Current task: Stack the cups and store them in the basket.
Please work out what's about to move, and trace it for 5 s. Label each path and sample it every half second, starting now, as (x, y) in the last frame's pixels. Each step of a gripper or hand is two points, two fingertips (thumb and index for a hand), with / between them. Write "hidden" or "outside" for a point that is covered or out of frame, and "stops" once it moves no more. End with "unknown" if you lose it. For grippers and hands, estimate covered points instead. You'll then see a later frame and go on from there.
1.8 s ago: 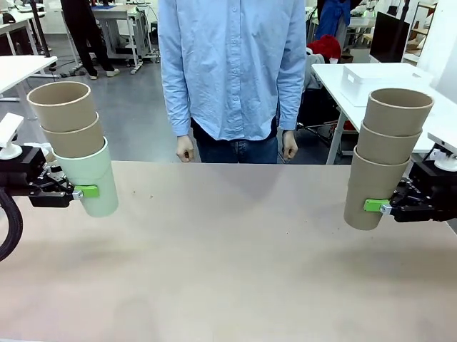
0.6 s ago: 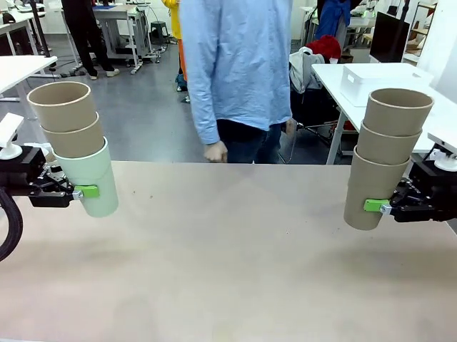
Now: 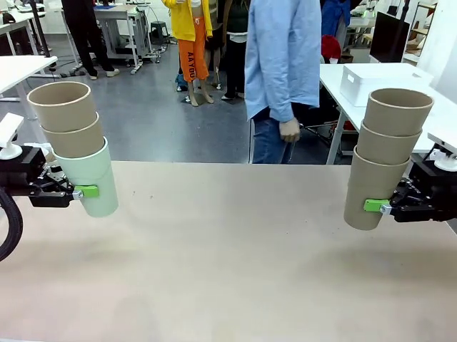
white plastic basket: (385, 83) (385, 83) (385, 83) (384, 82) (381, 76) (371, 63) (358, 72) (344, 81) (326, 91) (293, 109) (259, 128)
hand on the left: (298, 139)/(293, 140) (325, 126)/(322, 128) (392, 84)/(395, 90) (423, 68)/(432, 71) (414, 73)/(416, 80) (387, 62)/(384, 68) (355, 66)/(357, 75) (324, 70)/(330, 81) (289, 75)/(297, 88) (242, 87)/(241, 98) (196, 99)/(185, 108)
hand on the right: outside outside outside (355, 66)/(353, 78) outside (358, 38)/(353, 40) (357, 44)/(357, 47) (357, 51)/(361, 54) (353, 61)/(361, 64) (339, 82)/(346, 86) (325, 103)/(331, 108)

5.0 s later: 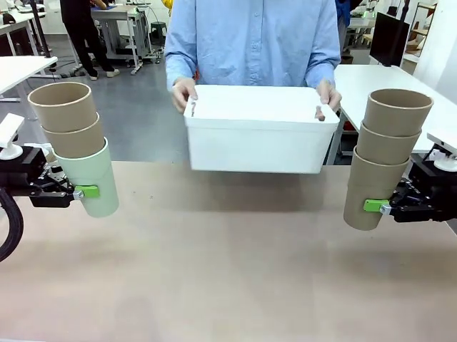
stack of three brown cups: (383, 155) (383, 155) (383, 155) (383, 155) (383, 155) (383, 155) (383, 155) (399, 139) (394, 117) (360, 86) (335, 62)
white plastic basket: (259, 128) (244, 160) (229, 192) (237, 193) (240, 194) (239, 192) (241, 188) stops
hand on the left: (196, 99)/(185, 108) (171, 129)/(161, 137) (147, 158)/(136, 165) (153, 160)/(142, 167) (156, 159)/(145, 167) (158, 153)/(148, 162) (165, 128)/(158, 144) (165, 127)/(160, 139) (166, 127)/(162, 136) stops
hand on the right: (325, 103)/(331, 108) (321, 133)/(328, 138) (316, 162)/(325, 168) (323, 163)/(330, 168) (327, 164)/(333, 169) (326, 169)/(333, 173) (326, 187)/(332, 188) (325, 191)/(332, 193) (325, 194)/(332, 196) stops
robot's right gripper: (346, 184)/(362, 204) (346, 184)/(362, 204) (346, 184)/(362, 204) (346, 184)/(362, 204) (346, 184)/(362, 204) (346, 184)/(362, 204) (346, 184)/(362, 204) (349, 181)/(365, 201) (380, 136)/(401, 150) (352, 107)/(373, 112) (323, 107)/(338, 109)

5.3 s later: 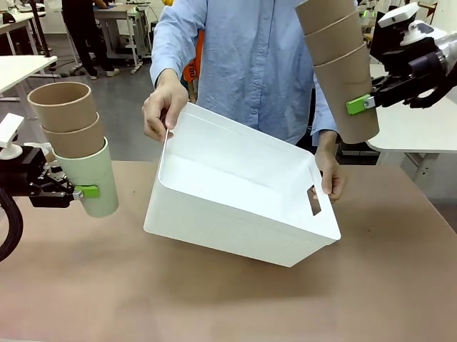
stack of three brown cups: (341, 63) (315, 91) (290, 119) (267, 145) (254, 167) (238, 182) (231, 185) (232, 193) (241, 212) (246, 221) (255, 214)
hand on the left: (170, 128)/(165, 136) (170, 128)/(165, 137) (171, 128)/(166, 137) (171, 128)/(166, 137) (171, 128)/(166, 137) (172, 126)/(167, 135) (172, 125)/(167, 133) (170, 128)/(166, 136) (166, 136)/(163, 143) (168, 138)/(164, 145) (160, 143)/(157, 149)
hand on the right: (327, 193)/(333, 197) (326, 193)/(333, 198) (325, 194)/(332, 198) (325, 194)/(331, 198) (325, 193)/(331, 197) (325, 193)/(331, 196) (325, 192)/(331, 196) (325, 193)/(331, 196) (320, 196)/(326, 199) (324, 194)/(331, 198) (340, 169)/(346, 176)
robot's right gripper: (329, 108)/(344, 110) (313, 118)/(324, 121) (288, 151)/(294, 163) (279, 170)/(283, 187) (268, 190)/(271, 207) (252, 200)/(253, 218) (248, 203)/(249, 220) (246, 203)/(246, 221) (257, 186)/(256, 204) (312, 138)/(318, 151) (384, 106)/(403, 120)

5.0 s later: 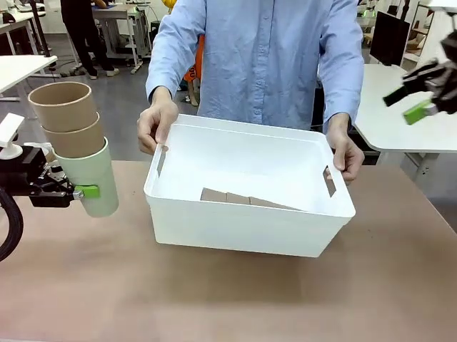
stack of three brown cups: (255, 214) (254, 213) (254, 211) (242, 213) (229, 215) (223, 215) (218, 215) (218, 216) (216, 218) (214, 218) (213, 214)
stack of green and brown cups: (77, 145) (77, 145) (77, 145) (77, 146) (77, 142) (75, 120) (86, 95) (144, 67) (195, 87) (229, 119) (235, 143)
white plastic basket: (247, 185) (246, 184) (245, 183) (248, 182) (250, 181) (245, 180) (242, 179) (242, 180) (240, 183) (239, 183) (237, 179)
hand on the left: (160, 143)/(157, 149) (158, 144)/(155, 152) (155, 146)/(153, 154) (155, 159)/(153, 166) (155, 172)/(154, 178) (152, 170)/(150, 177) (150, 170)/(148, 177) (150, 170)/(148, 177) (148, 172)/(146, 179) (147, 172)/(144, 178) (147, 168)/(144, 175)
hand on the right: (340, 169)/(346, 176) (339, 164)/(345, 171) (337, 160)/(344, 166) (334, 143)/(342, 150) (330, 127)/(339, 134) (326, 125)/(334, 132) (323, 123)/(331, 131) (325, 125)/(333, 133) (325, 129)/(333, 137) (323, 131)/(331, 138) (320, 127)/(328, 134)
robot's left gripper: (98, 191)/(108, 167) (98, 191)/(108, 167) (98, 191)/(108, 167) (98, 191)/(108, 167) (98, 191)/(108, 167) (97, 188)/(107, 164) (99, 139)/(107, 117) (155, 115)/(157, 93) (188, 134)/(185, 112) (219, 160)/(213, 137) (223, 178)/(217, 155)
robot's right gripper: (384, 106)/(403, 120) (406, 113)/(428, 130) stops

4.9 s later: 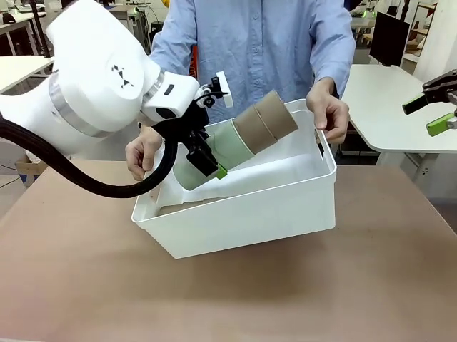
stack of three brown cups: (214, 215) (212, 209) (215, 211) (217, 213) (217, 214) (219, 207) (222, 197) (225, 190) (229, 177) (233, 165) (237, 145)
stack of green and brown cups: (236, 140) (234, 152) (233, 165) (230, 172) (229, 177) (230, 176) (230, 170) (230, 166) (233, 156) (235, 147) (239, 131)
white plastic basket: (238, 180) (235, 175) (238, 177) (240, 179) (241, 180) (244, 176) (248, 171) (251, 166) (253, 156) (255, 147) (257, 131)
hand on the left: (147, 169)/(144, 176) (146, 163)/(144, 170) (149, 165)/(146, 172) (151, 167)/(148, 174) (152, 166)/(149, 173) (154, 156)/(151, 162) (158, 140)/(155, 147) (161, 127)/(158, 135) (165, 117)/(162, 125) (170, 108)/(167, 116) (179, 92)/(176, 100)
hand on the right: (321, 128)/(328, 135) (318, 123)/(326, 130) (318, 127)/(326, 134) (322, 131)/(330, 138) (324, 132)/(332, 138) (328, 132)/(336, 139) (336, 134)/(342, 140) (341, 135)/(347, 142) (342, 124)/(348, 132) (343, 113)/(349, 122) (339, 100)/(346, 109)
robot's left gripper: (223, 175)/(217, 152) (222, 185)/(217, 162) (222, 194)/(218, 171) (228, 193)/(223, 168) (228, 182)/(223, 157) (201, 138)/(199, 114) (108, 88)/(112, 68) (48, 101)/(59, 79) (41, 109)/(54, 85) stops

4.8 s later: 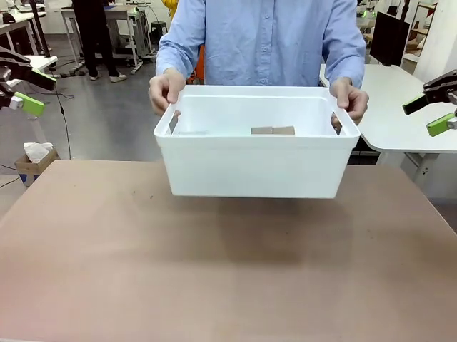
stack of three brown cups: (236, 157) (241, 132) (248, 128) (251, 123) (275, 107) (314, 90) (342, 80) (367, 75) (387, 81) (396, 88) (396, 97)
stack of green and brown cups: (237, 141) (242, 120) (246, 116) (249, 111) (275, 96) (316, 81) (342, 72) (366, 69) (385, 75) (393, 83) (393, 92)
white plastic basket: (256, 141) (259, 119) (262, 113) (266, 108) (290, 94) (327, 79) (348, 69) (368, 65) (387, 71) (395, 79) (396, 88)
hand on the left: (172, 102)/(169, 110) (189, 83)/(186, 91) (202, 86)/(200, 95) (202, 83)/(201, 92) (234, 73)/(236, 83) (294, 63)/(296, 72) (342, 58)/(339, 66) (381, 58)/(376, 65) (408, 65)/(404, 73) (420, 74)/(417, 82) (423, 85)/(418, 93)
hand on the right: (343, 107)/(350, 115) (332, 93)/(339, 101) (322, 90)/(328, 96) (319, 79)/(326, 84) (328, 61)/(337, 64) (341, 44)/(352, 48) (341, 38)/(351, 40) (348, 36)/(357, 38) (366, 42)/(375, 44) outside outside

